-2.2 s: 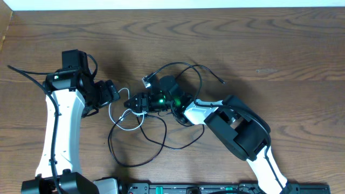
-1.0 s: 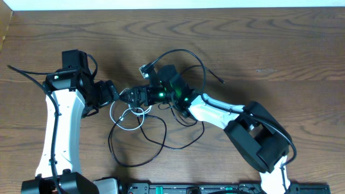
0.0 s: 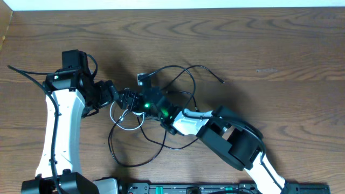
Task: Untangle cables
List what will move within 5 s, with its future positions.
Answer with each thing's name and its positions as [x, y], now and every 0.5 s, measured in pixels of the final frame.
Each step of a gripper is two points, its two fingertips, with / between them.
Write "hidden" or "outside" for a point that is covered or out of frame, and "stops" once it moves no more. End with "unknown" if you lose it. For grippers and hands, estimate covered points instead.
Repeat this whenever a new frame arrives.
white cable: [128, 110] [128, 110] [127, 109] [127, 109] [128, 111] [130, 112] [134, 106] [144, 91] [185, 87] [243, 95] [300, 119]
robot's right gripper: [114, 94]/[125, 95] [118, 94]/[121, 95] [113, 95]/[117, 96] [113, 91]/[117, 91] [116, 101]/[116, 101] [116, 104]/[116, 104] [123, 96]/[123, 96] [152, 90]/[152, 90] [200, 81]/[200, 81] [281, 91]/[281, 91] [313, 108]/[313, 108]

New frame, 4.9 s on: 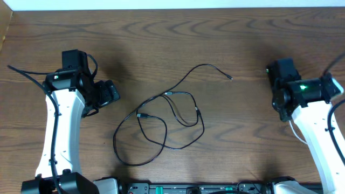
white cable: [300, 120] [299, 114] [302, 73] [295, 70] [292, 71] stops
robot's right gripper: [313, 107]/[313, 107] [304, 95]/[304, 95] [315, 63]/[316, 64] [296, 75]/[315, 96] [293, 82]/[313, 101] stops

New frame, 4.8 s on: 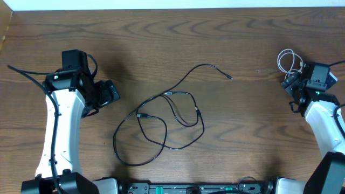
robot's right gripper: [293, 82]/[313, 101] [293, 82]/[313, 101] [293, 82]/[313, 101] [285, 80]/[304, 99] [269, 83]/[285, 102] [262, 83]/[279, 101] [247, 84]/[265, 99] [225, 92]/[246, 103] [208, 103]/[231, 109] [203, 106]/[221, 109] [205, 107]/[211, 108]

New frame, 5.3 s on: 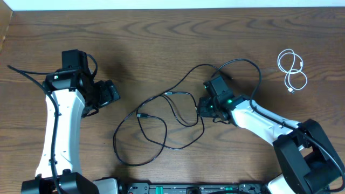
robot's right gripper: [198, 108]/[206, 109] [186, 112]/[196, 112] [183, 114]/[199, 113] [186, 112]/[209, 111] [172, 114]/[193, 107] [166, 131]/[178, 123] [168, 129]/[179, 122] [165, 131]/[179, 122] [161, 139]/[175, 131] [158, 138]/[174, 129] [166, 129]/[167, 128]

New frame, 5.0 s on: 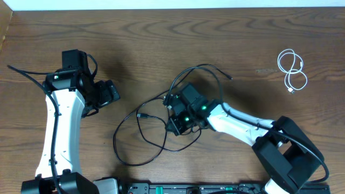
long black cable: [160, 115] [160, 115] [160, 115] [160, 115] [160, 115] [160, 115] [160, 115] [160, 115] [160, 115] [161, 111] [164, 108]
looped black cable: [170, 122] [169, 125] [169, 127] [169, 127] [169, 127] [169, 127] [169, 127] [170, 129] [172, 133] [170, 128] [170, 122]
robot's left gripper: [90, 109]/[115, 97] [90, 109]/[115, 97] [90, 109]/[115, 97] [93, 111]/[118, 99] [106, 134]/[129, 121] [116, 138]/[130, 129] [136, 145]/[137, 145] [141, 147]/[142, 147] [142, 149]/[143, 148] [153, 142]/[154, 142] [153, 139]/[158, 139]
robot's right gripper: [166, 129]/[167, 128] [163, 133]/[164, 133] [165, 136]/[166, 135] [165, 140]/[171, 137] [164, 143]/[173, 139] [162, 144]/[172, 140] [164, 142]/[171, 140] [163, 144]/[170, 143] [162, 146]/[163, 146] [160, 132]/[160, 132] [164, 124]/[164, 124]

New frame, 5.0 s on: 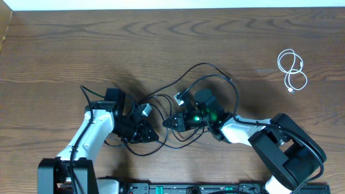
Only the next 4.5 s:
long black cable: [164, 108] [164, 108] [164, 108] [164, 108] [165, 102] stops
robot's left gripper: [153, 139]/[158, 139] [162, 139]/[169, 140] [166, 137]/[167, 137] [166, 133]/[166, 133] [166, 118]/[167, 118] [162, 106]/[163, 106] [161, 105]/[162, 105] [162, 105]/[163, 105] [155, 109]/[164, 104] [125, 117]/[140, 110]
robot's right gripper: [164, 124]/[164, 124] [160, 121]/[160, 121] [159, 121]/[159, 121] [165, 122]/[170, 122] [168, 125]/[173, 124] [164, 132]/[169, 129] [156, 129]/[162, 126] [153, 125]/[159, 123] [158, 123]/[158, 123] [158, 125]/[158, 125]

